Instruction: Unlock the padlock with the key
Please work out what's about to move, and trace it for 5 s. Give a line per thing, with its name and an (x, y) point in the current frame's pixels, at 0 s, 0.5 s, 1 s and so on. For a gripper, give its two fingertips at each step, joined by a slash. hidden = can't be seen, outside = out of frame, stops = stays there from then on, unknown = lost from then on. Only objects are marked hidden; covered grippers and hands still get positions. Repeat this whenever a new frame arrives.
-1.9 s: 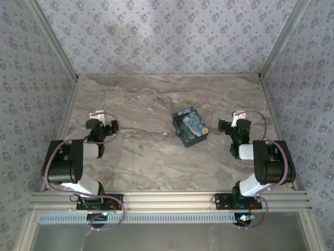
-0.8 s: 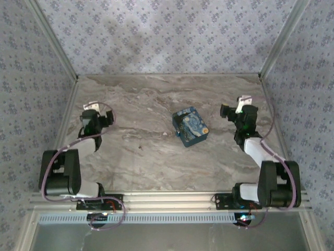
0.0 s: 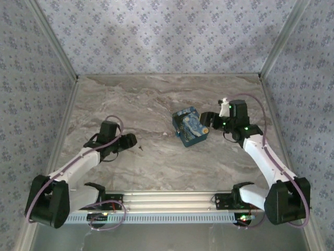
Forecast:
small metal key: (140, 148) hidden hidden hidden hidden hidden hidden hidden hidden hidden (160, 114)
robot's left gripper: (126, 143)/(134, 140) (135, 150)/(141, 147) (138, 147)/(141, 146) (157, 143)/(158, 142) (156, 143)/(160, 143) (157, 143)/(160, 143) (154, 141)/(158, 141) (151, 145)/(155, 145) (154, 146)/(154, 146) (157, 130)/(157, 130) (158, 115)/(158, 115)
robot's right gripper: (201, 117)/(211, 120) (191, 128)/(202, 128) (191, 129)/(202, 129) (191, 132)/(201, 133) (190, 133)/(201, 133) (190, 133)/(201, 133) (190, 133)/(200, 133) (189, 133)/(199, 133) (189, 133)/(199, 133) (186, 132)/(195, 132) (174, 127)/(179, 126)

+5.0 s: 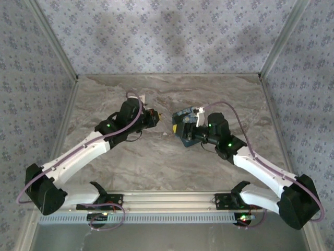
small metal key: (160, 114) (161, 111) (161, 111) (162, 111) (163, 111) (162, 112) (164, 111) (171, 108) (170, 113) (171, 112) (172, 111)
robot's left gripper: (158, 115)/(158, 115) (159, 112)/(159, 112) (159, 113)/(159, 113) (159, 112)/(159, 112) (161, 112)/(161, 112) (160, 113)/(160, 113) (158, 115)/(161, 114) (156, 112)/(161, 111) (167, 116)/(169, 116) (172, 116)/(172, 116) (173, 115)/(173, 115)
robot's right gripper: (174, 127)/(179, 126) (166, 119)/(170, 119) (165, 108)/(168, 108) (164, 107)/(166, 107) (163, 106)/(165, 106) (161, 108)/(162, 108) (164, 107)/(164, 107) (170, 104)/(170, 104) (167, 109)/(167, 110) (166, 109)/(166, 109) (170, 105)/(172, 106)

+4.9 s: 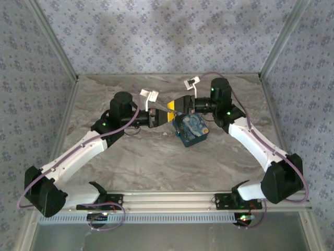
robot's left gripper: (173, 116)/(173, 116) (172, 114)/(172, 114) (170, 113)/(170, 113) (166, 112)/(169, 112) (161, 110)/(165, 109) (165, 112)/(169, 113) (172, 114)/(173, 115) (172, 116)/(172, 116) (170, 117)/(170, 117) stops
robot's right gripper: (168, 106)/(169, 106) (176, 109)/(177, 109) (171, 110)/(171, 110) (170, 109)/(170, 109) (170, 111)/(170, 111) (170, 110)/(170, 110) (171, 108)/(171, 108) (172, 108)/(172, 108) (178, 111)/(178, 111) (178, 112)/(179, 111) (179, 111)/(181, 110)

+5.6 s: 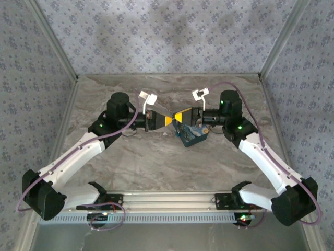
small metal key: (174, 119) (173, 116) (172, 113) (172, 111) (173, 111) (174, 113) (174, 113) hidden hidden hidden hidden
blue Starry Night tin box: (190, 127) (190, 127) (190, 127) (190, 127) (190, 127) (190, 127) (190, 127) (190, 127) (187, 126) (184, 126) (177, 123)
robot's left gripper: (171, 120)/(171, 120) (171, 120)/(171, 120) (166, 113)/(169, 113) (169, 110)/(170, 110) (170, 110)/(170, 110) (162, 113)/(170, 113) (165, 107)/(174, 107) (163, 105)/(171, 105) (163, 116)/(170, 116) (157, 122)/(164, 122) (147, 127)/(154, 126)
robot's right gripper: (175, 117)/(177, 116) (176, 118)/(176, 118) (177, 110)/(177, 110) (174, 110)/(174, 110) (173, 111)/(173, 111) (194, 108)/(194, 108) (220, 127)/(220, 128) (223, 137)/(224, 137) (214, 132)/(214, 132) (212, 124)/(212, 124) (200, 115)/(200, 115)

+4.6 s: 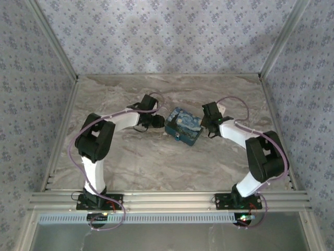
blue Starry Night tin box: (184, 126) (175, 123) (169, 120) (168, 120) (166, 121) (166, 120) (167, 120) (167, 119) (167, 120) (169, 119) (170, 119)
small blue padlock: (177, 139) (173, 136) (171, 134) (170, 134) (168, 135) hidden hidden hidden hidden hidden hidden
robot's left gripper: (155, 124)/(162, 124) (145, 128)/(152, 127) (135, 128)/(144, 126) (141, 135)/(151, 134) (156, 138)/(165, 137) (161, 136)/(170, 135) (164, 135)/(173, 136) (167, 134)/(178, 138) (165, 134)/(177, 138) (168, 133)/(176, 135) (169, 132)/(178, 134)
robot's right gripper: (210, 122)/(210, 122) (197, 114)/(197, 114) (192, 111)/(192, 111) (190, 116)/(191, 116) (194, 111)/(194, 111) (180, 94)/(180, 94) (175, 98)/(175, 98) (172, 102)/(173, 102) stops

